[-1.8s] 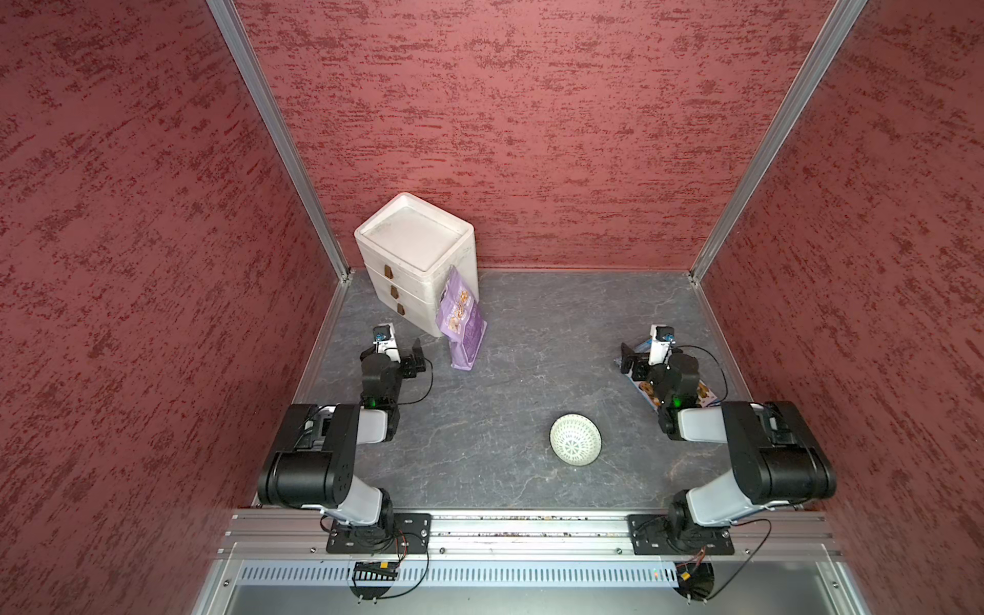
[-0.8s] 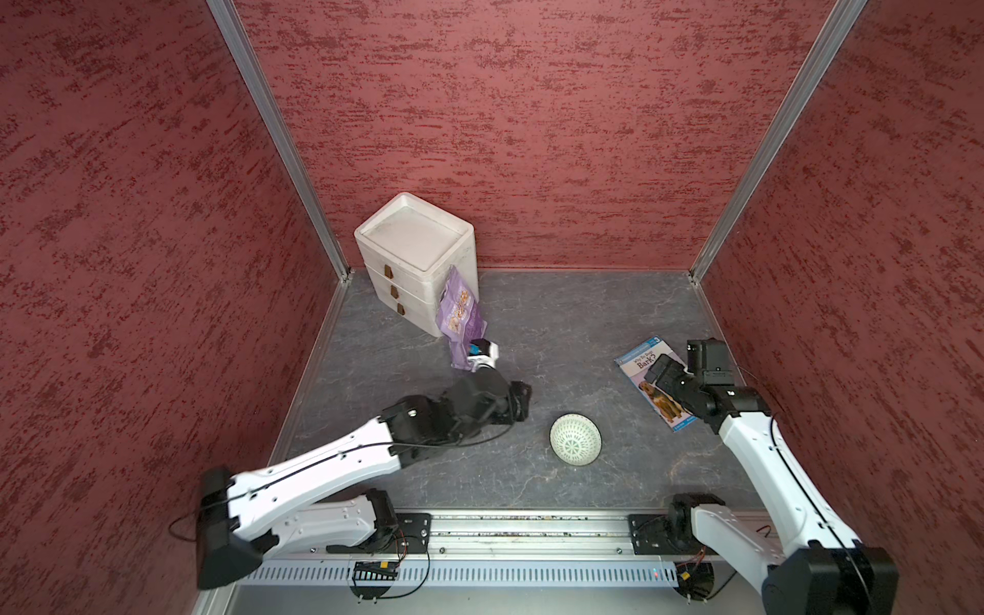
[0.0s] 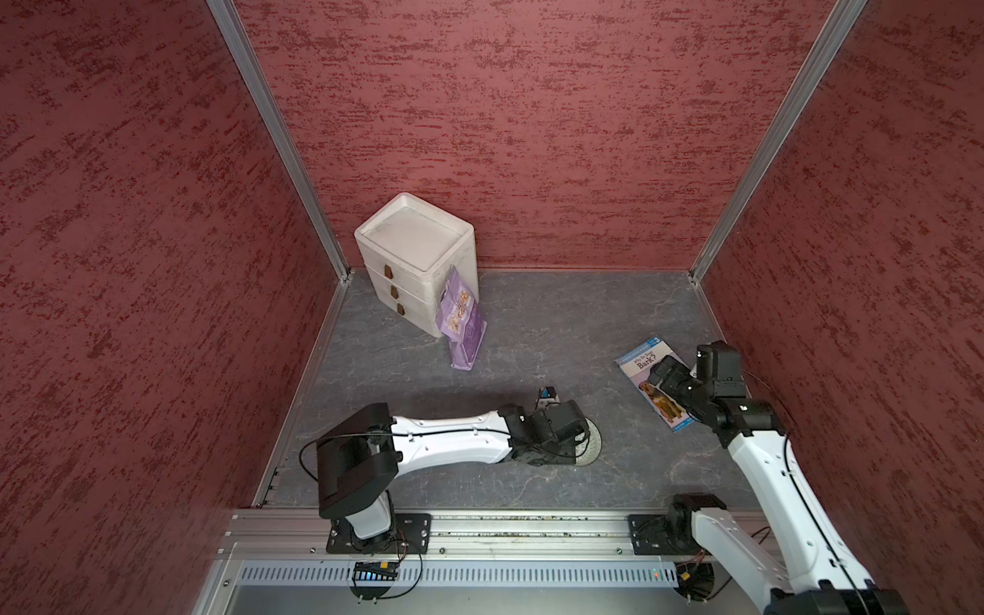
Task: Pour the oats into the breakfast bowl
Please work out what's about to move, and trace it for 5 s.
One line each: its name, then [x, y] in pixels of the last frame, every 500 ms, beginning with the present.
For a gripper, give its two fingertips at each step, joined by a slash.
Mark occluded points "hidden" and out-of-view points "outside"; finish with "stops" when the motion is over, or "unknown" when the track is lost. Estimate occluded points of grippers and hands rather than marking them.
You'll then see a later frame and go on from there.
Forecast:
white patterned bowl: [575, 440] [573, 440] [558, 436] [519, 428] [512, 434] [507, 434] stops
purple oats bag: [461, 320] [461, 320] [461, 320] [461, 320] [461, 320] [461, 320] [461, 320] [461, 320] [461, 320] [466, 322] [506, 317]
robot's left gripper: [550, 451]/[572, 451] [548, 447]/[559, 447] [533, 429]/[535, 429] [488, 436]/[490, 435] [487, 440]/[490, 440] [475, 440]/[494, 435] [432, 411]/[462, 393] [405, 436]/[434, 414] [404, 440]/[431, 417] [405, 439]/[432, 416] [435, 416]/[459, 397]
robot's right gripper: [653, 367]/[687, 392] [654, 369]/[688, 394] [653, 369]/[686, 394] [639, 366]/[670, 390] [625, 368]/[657, 389] [605, 360]/[638, 376] [518, 306]/[553, 308] [447, 298]/[481, 295] [433, 308]/[463, 306] [452, 302]/[453, 302] [504, 283]/[506, 282]

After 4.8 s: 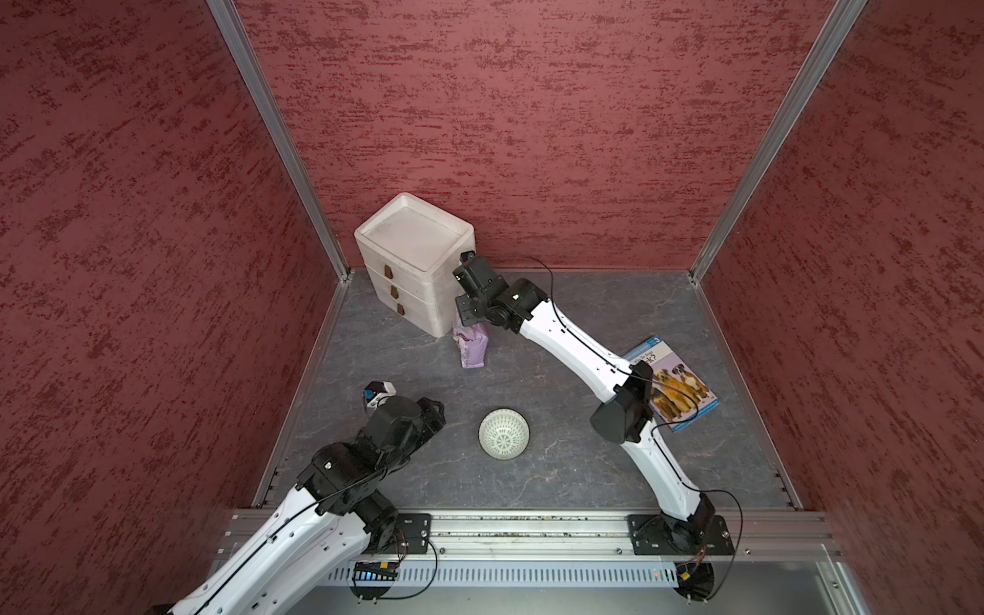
purple oats bag: [469, 323] [549, 311] [586, 400] [581, 407] stops
robot's left gripper: [417, 427]/[442, 406] [458, 405]/[482, 389] [499, 396]/[524, 384] [528, 385]/[552, 373] [549, 377]/[575, 368] [559, 375]/[575, 369] [567, 370]/[575, 367] [572, 370]/[576, 369] [572, 372]/[573, 372] [572, 372]/[572, 372] [571, 377]/[582, 374]
robot's right gripper: [474, 298]/[476, 298] [551, 292]/[553, 291] [597, 377]/[599, 377] [584, 396]/[594, 395] [591, 394]/[609, 394] [593, 388]/[613, 390] [587, 388]/[607, 390] [587, 388]/[606, 390] [584, 390]/[604, 392] [580, 388]/[593, 390] [584, 386]/[586, 386]

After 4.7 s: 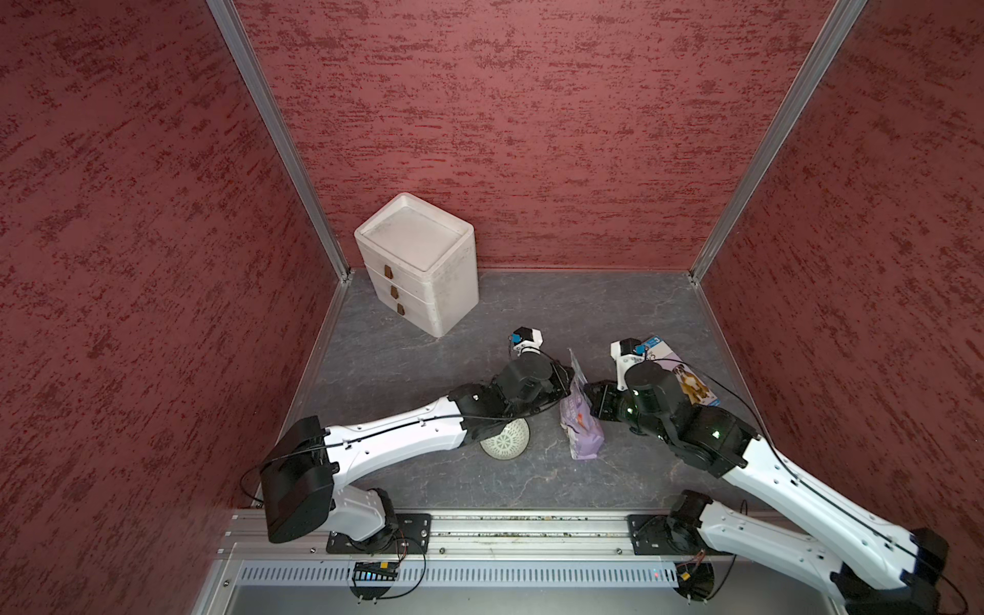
purple oats bag: [580, 411] [579, 411] [578, 411] [578, 411] [580, 409] [583, 397] [579, 390] stops
robot's left gripper: [572, 373]/[574, 372] [571, 384]/[583, 380] [559, 377]/[578, 372] [567, 383]/[581, 379] [573, 381]/[574, 381] [565, 349]/[566, 349] stops
robot's right gripper: [585, 387]/[587, 387] [584, 386]/[586, 386] [581, 386]/[582, 387] [580, 387]/[581, 387] [583, 387]/[584, 387] [617, 352]/[619, 351] [609, 350]/[610, 350] [604, 353]/[607, 353] [601, 352]/[638, 354] [591, 382]/[624, 381] [576, 412]/[607, 408]

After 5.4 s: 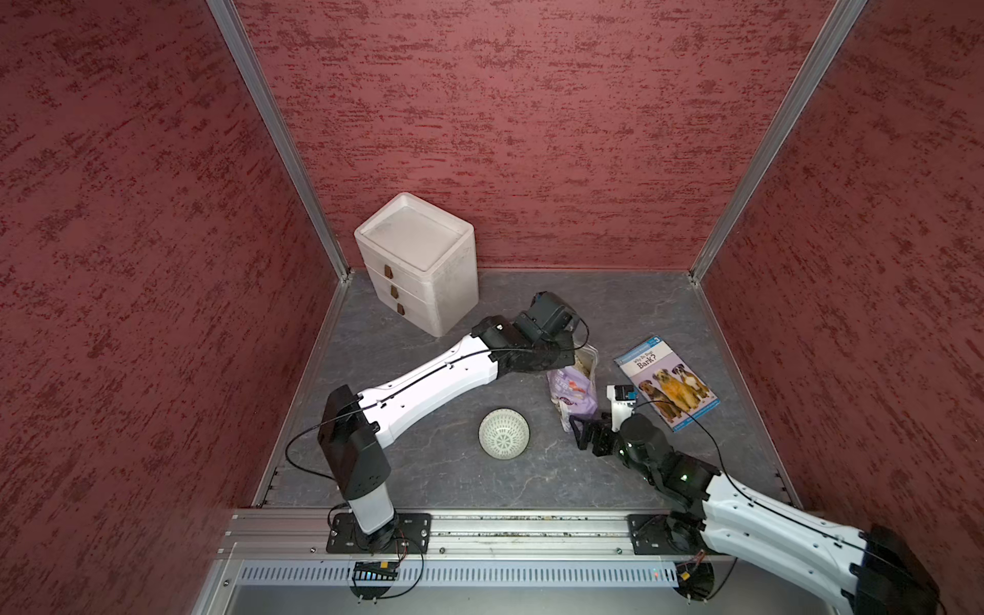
purple oats bag: [573, 389] [571, 388] [567, 385] [566, 379] [563, 366] [556, 358] [555, 367] [555, 393] stops
robot's left gripper: [565, 354]/[565, 354] [564, 354]/[564, 354] [560, 351]/[560, 351] [556, 352]/[557, 352] [535, 339]/[535, 339] [500, 338]/[518, 333] [485, 355]/[507, 347] [481, 373]/[501, 363] [485, 384]/[504, 373] [488, 393]/[506, 382] [491, 397]/[508, 387]
robot's right gripper: [569, 419]/[601, 416] [559, 417]/[591, 415] [552, 403]/[578, 402] [564, 400]/[575, 400] [566, 386]/[579, 384] [585, 393]/[599, 387] [592, 393]/[606, 384] [598, 408]/[608, 396] [594, 407]/[602, 394] [591, 403]/[598, 391] [587, 398]/[592, 386]

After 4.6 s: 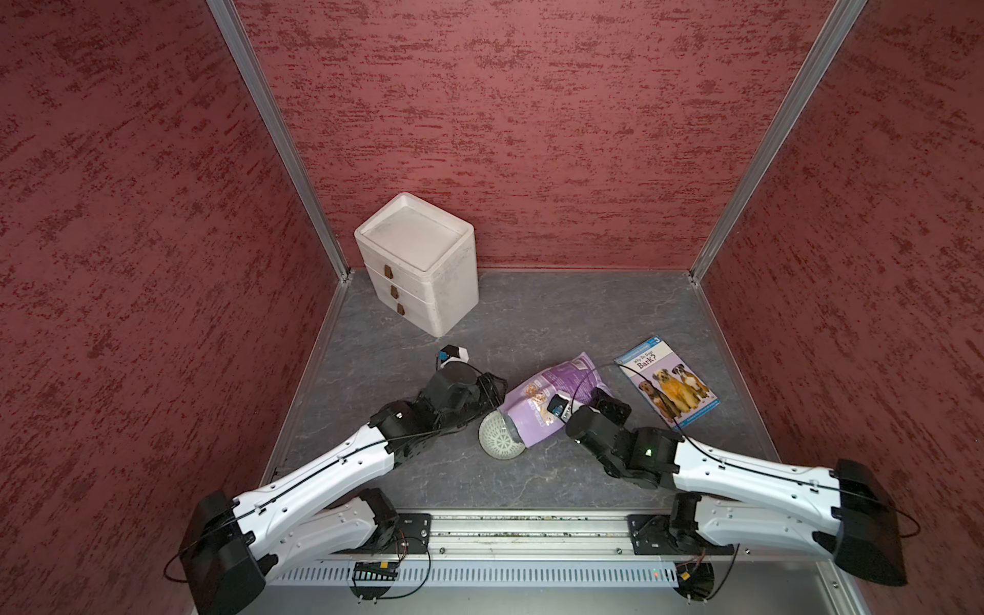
robot's right gripper: [590, 403]/[597, 391] [586, 397]/[592, 385] [584, 394]/[590, 382] [583, 393]/[587, 381] [578, 389]/[582, 379] stops

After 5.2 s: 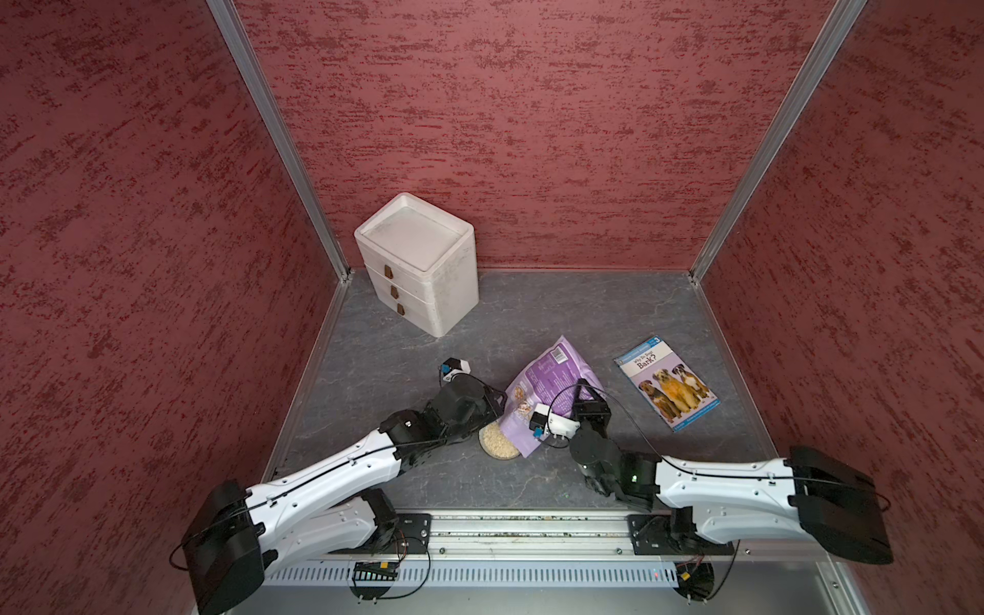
purple oats bag: [549, 394] [550, 401] [550, 404] [549, 401] [546, 400] [545, 392] [557, 381] [572, 379] [562, 383] [557, 390] [557, 395]
robot's left gripper: [493, 404]/[506, 396] [488, 404]/[501, 395] [478, 402]/[491, 392] [474, 400]/[488, 389] [468, 392]/[481, 381] [453, 382]/[467, 372] [454, 381]/[468, 370] [474, 375]/[488, 366] [510, 379]/[524, 372] [518, 389]/[532, 383] [522, 397]/[534, 390]
robot's right gripper: [579, 391]/[582, 382] [584, 402]/[589, 391] [585, 407]/[591, 395] [588, 407]/[595, 396] [586, 408]/[595, 397] [584, 407]/[597, 397] [575, 402]/[589, 396] [572, 404]/[585, 402] [560, 410]/[573, 408] [558, 419]/[570, 418] [553, 417]/[572, 416]

